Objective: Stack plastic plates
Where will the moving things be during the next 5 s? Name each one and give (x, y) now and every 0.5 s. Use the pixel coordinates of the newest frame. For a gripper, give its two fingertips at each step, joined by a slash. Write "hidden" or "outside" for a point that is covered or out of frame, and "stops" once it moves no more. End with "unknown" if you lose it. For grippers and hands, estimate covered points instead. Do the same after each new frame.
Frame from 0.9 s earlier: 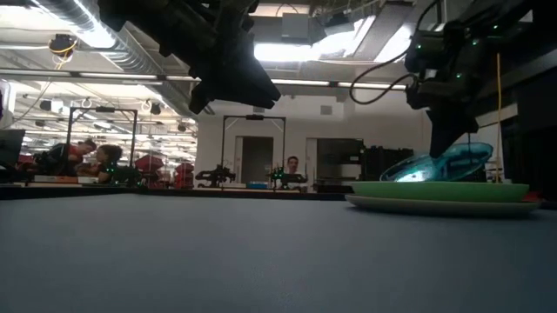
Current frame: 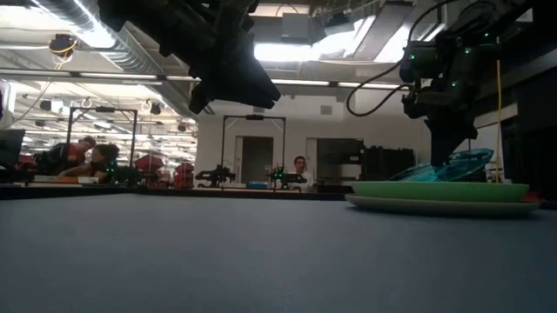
robot's left gripper: (274, 105)/(279, 98) (274, 105)/(279, 98) (274, 105)/(279, 98) (280, 97)/(284, 91) (306, 46)/(306, 46) outside outside outside outside outside outside
robot's right gripper: (433, 173)/(433, 173) (431, 172)/(436, 174) (434, 174)/(439, 175) (428, 172)/(433, 174) (364, 127)/(364, 128) (352, 70)/(352, 70) outside outside outside outside outside

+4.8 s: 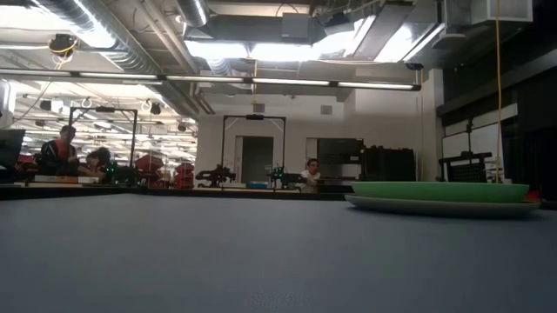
robot's left gripper: outside outside outside outside (154, 9)/(154, 9) (157, 49)/(157, 49) (144, 32)/(144, 32) (143, 47)/(143, 47) (144, 61)/(144, 61) (144, 71)/(144, 71) (144, 71)/(144, 71)
robot's right gripper: outside outside (499, 6)/(499, 6) (472, 36)/(472, 36) (459, 69)/(459, 69) (460, 79)/(460, 79) (460, 79)/(460, 79) (460, 79)/(460, 79) (454, 81)/(454, 81) stops

